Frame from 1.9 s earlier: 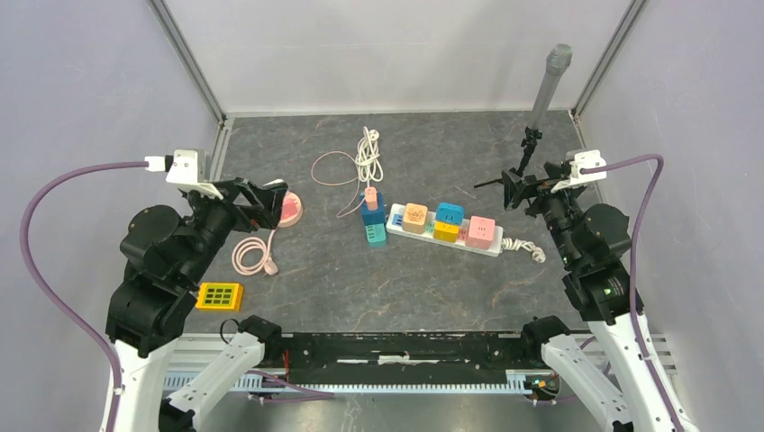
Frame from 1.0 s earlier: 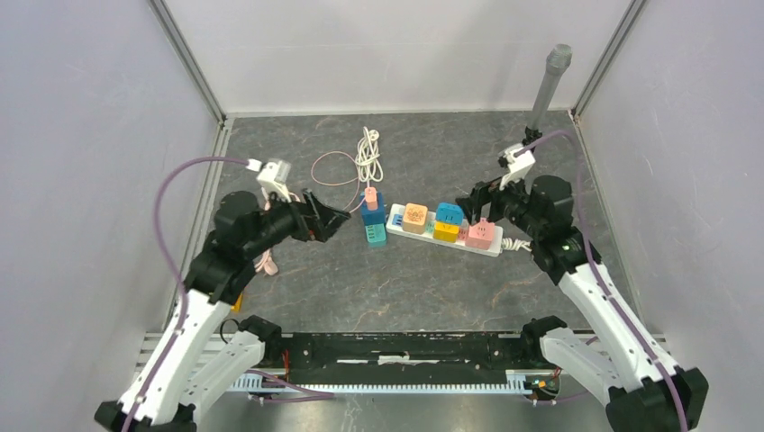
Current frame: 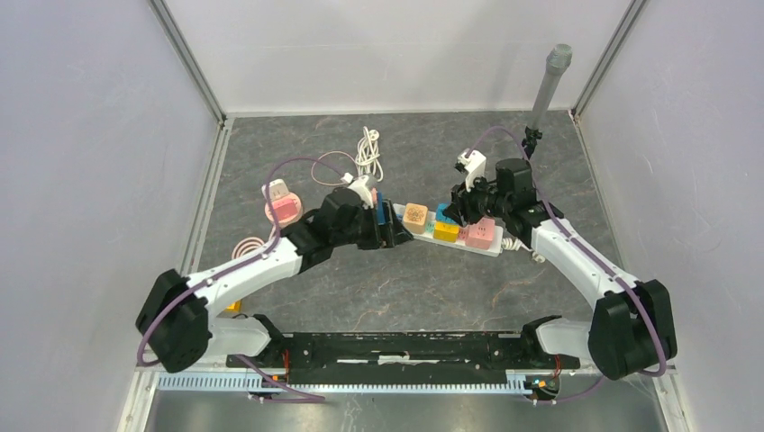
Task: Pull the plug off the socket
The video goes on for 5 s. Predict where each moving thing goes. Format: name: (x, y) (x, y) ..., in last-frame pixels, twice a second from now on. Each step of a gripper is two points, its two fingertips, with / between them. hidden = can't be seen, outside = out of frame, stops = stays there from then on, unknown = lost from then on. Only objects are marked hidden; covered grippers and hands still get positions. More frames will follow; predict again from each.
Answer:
light blue plug adapter: (450, 214) (449, 214) (449, 214) (449, 213) (449, 212) (453, 184) (474, 194) (458, 237) (424, 284) (416, 304) (416, 308)
pink cube adapter: (480, 232) (476, 240) (473, 245) stops
tan cube adapter: (414, 217) (419, 211) (423, 205) stops
robot's left gripper: (390, 239)/(412, 237) (419, 237)/(440, 238) (427, 232)/(443, 231) (427, 223)/(441, 222) (431, 223)/(443, 223) (432, 224)/(442, 223) (429, 220)/(446, 223) (407, 195)/(433, 201) (368, 200)/(402, 206) (361, 212)/(395, 216) (362, 214)/(397, 218)
robot's right gripper: (443, 212)/(451, 204) (444, 210)/(447, 208) (448, 206)/(450, 205) (446, 205)/(457, 199) (450, 209)/(450, 209) (454, 181)/(456, 179) (477, 189)/(480, 188) (458, 234)/(460, 232) (423, 284)/(424, 281) (414, 303)/(415, 300) (416, 302)/(427, 288)

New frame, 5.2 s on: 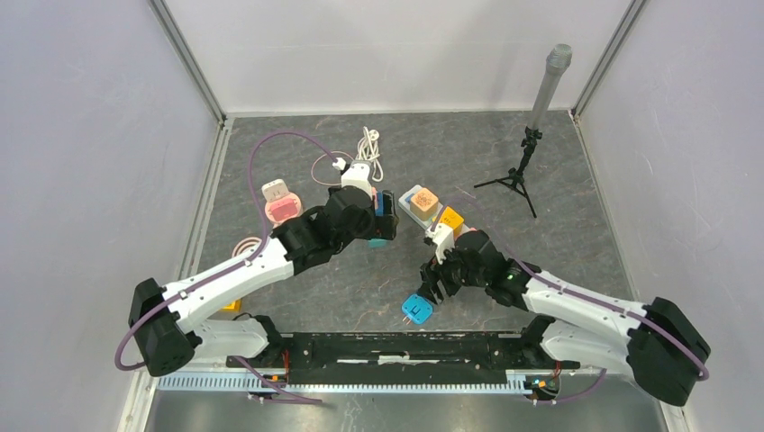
tan cube adapter: (424, 203) (424, 203) (426, 201) (430, 196) (433, 190) stops
robot's left gripper: (362, 214)/(397, 218) (374, 216)/(407, 222) (398, 222)/(428, 231) (411, 224)/(443, 225) (425, 218)/(450, 215) (422, 222)/(443, 220) (419, 219)/(440, 217) (428, 215)/(447, 213) (428, 217)/(442, 215) (429, 216)/(442, 215) (416, 226)/(443, 227)
robot's right gripper: (417, 292)/(431, 274) (448, 228)/(479, 213) (455, 254)/(482, 238) (453, 245)/(472, 235) (450, 239)/(475, 229) (452, 240)/(472, 231) (451, 240)/(470, 231) (448, 241)/(467, 232) (447, 238)/(466, 229) (457, 223)/(478, 214) (499, 221)/(523, 220)

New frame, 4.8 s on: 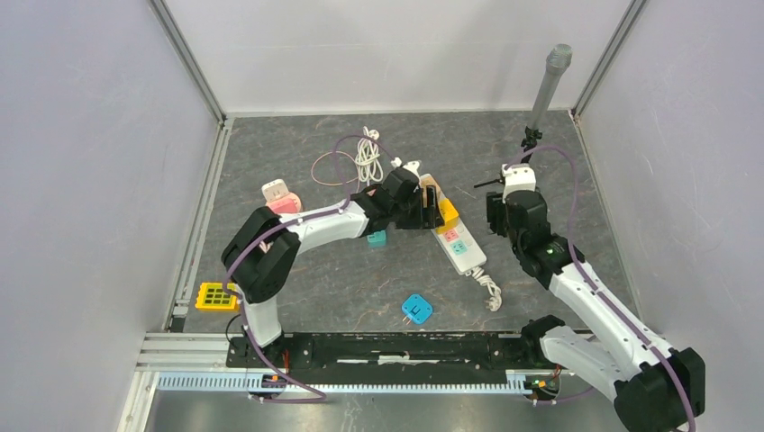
white power strip: (451, 224) (451, 224) (451, 224) (451, 224) (451, 224) (451, 224) (452, 227) (458, 240) stops
pink cube adapter: hidden (517, 243) (513, 232) (530, 240) (536, 237) stops
tan cube adapter: (429, 190) (429, 190) (429, 190) (429, 190) (429, 190) (428, 190) (428, 192) (434, 204) stops
robot's left gripper: (421, 223)/(443, 223) (416, 214)/(444, 218) (410, 213)/(438, 219) (406, 212)/(435, 218) (399, 205)/(429, 209) (389, 200)/(421, 203) (389, 197)/(421, 199) (393, 201)/(425, 199) (413, 200)/(433, 196) (424, 203)/(437, 200) (423, 205)/(435, 202)
robot's right gripper: (492, 212)/(517, 210) (507, 233)/(529, 236) (507, 222)/(525, 229) (518, 220)/(546, 230) (473, 216)/(501, 214) (432, 214)/(460, 207) (433, 215)/(451, 207) (441, 233)/(459, 223) stops

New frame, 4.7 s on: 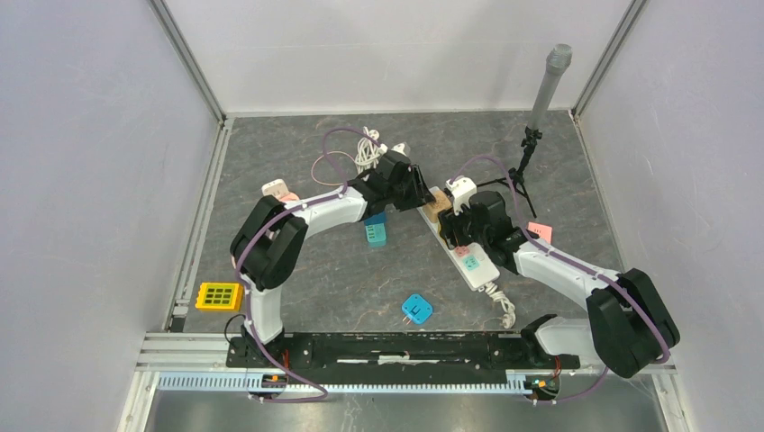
yellow cube adapter: (451, 227) (451, 227) (452, 226) (470, 213) (485, 203) (485, 211) (490, 217) hidden hidden hidden (504, 216)
robot's left gripper: (423, 204)/(434, 201) (423, 205)/(435, 202) (423, 205)/(434, 202) (423, 208)/(437, 204) (420, 203)/(445, 201) (419, 202)/(442, 203) (403, 208)/(430, 208) (395, 204)/(423, 205) (395, 205)/(419, 203) (402, 191)/(417, 188) (402, 198)/(415, 196)
robot's right gripper: (440, 233)/(458, 222) (440, 231)/(458, 222) (442, 229)/(460, 220) (461, 196)/(481, 191) (478, 198)/(497, 199) (476, 210)/(494, 212) (479, 211)/(506, 213) (456, 205)/(484, 198) (425, 203)/(451, 193) (426, 205)/(444, 199) (419, 204)/(437, 200)

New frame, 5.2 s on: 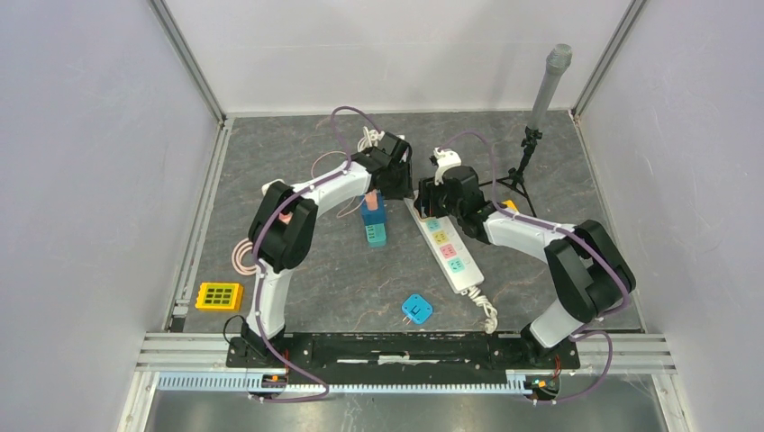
tan cube adapter: (429, 204) (427, 202) (427, 203) (430, 206) (435, 193) (456, 182) (469, 193) (465, 191) (463, 186) stops
robot's left gripper: (403, 197)/(413, 197) (406, 199)/(414, 199) (405, 200)/(413, 199) (408, 203)/(415, 202) (408, 203)/(415, 202) (408, 205)/(422, 205) (412, 164)/(435, 166) (356, 182)/(389, 183) (313, 203)/(348, 202) (306, 221)/(341, 217) (302, 220)/(336, 213)
robot's right gripper: (418, 202)/(435, 198) (416, 202)/(433, 196) (414, 204)/(431, 197) (418, 209)/(435, 201) (423, 188)/(441, 181) (453, 177)/(473, 176) (461, 190)/(478, 191) (453, 196)/(471, 196) (457, 181)/(482, 180) (401, 201)/(424, 191) (356, 199)/(373, 192)

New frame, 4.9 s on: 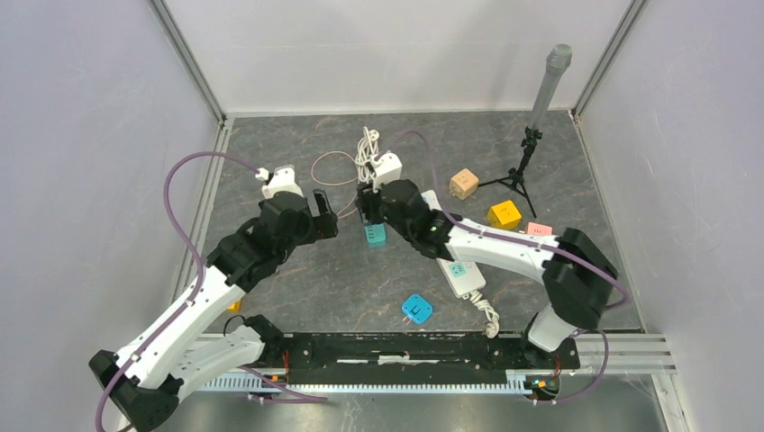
teal socket with dark blue cube: (374, 222) (374, 222) (375, 220) (385, 222) (390, 224) stops
small pink charger plug: hidden hidden hidden hidden hidden hidden hidden hidden (392, 172) (395, 171) (402, 152)
robot's left gripper: (300, 222)/(335, 216) (309, 219)/(343, 213) (308, 218)/(340, 210) (338, 216)/(363, 207) (365, 221)/(382, 213) (371, 221)/(384, 215) (374, 219)/(383, 215) (376, 219)/(383, 215) (380, 218)/(386, 215) (364, 219)/(379, 213) (324, 203)/(349, 191)
robot's right gripper: (358, 199)/(374, 192) (358, 201)/(375, 193) (368, 192)/(376, 189) (380, 200)/(387, 196) (383, 206)/(396, 198) (385, 204)/(393, 200) (384, 204)/(392, 199) (387, 204)/(395, 199) (390, 183)/(398, 179) (394, 174)/(403, 171) (384, 162)/(393, 160)

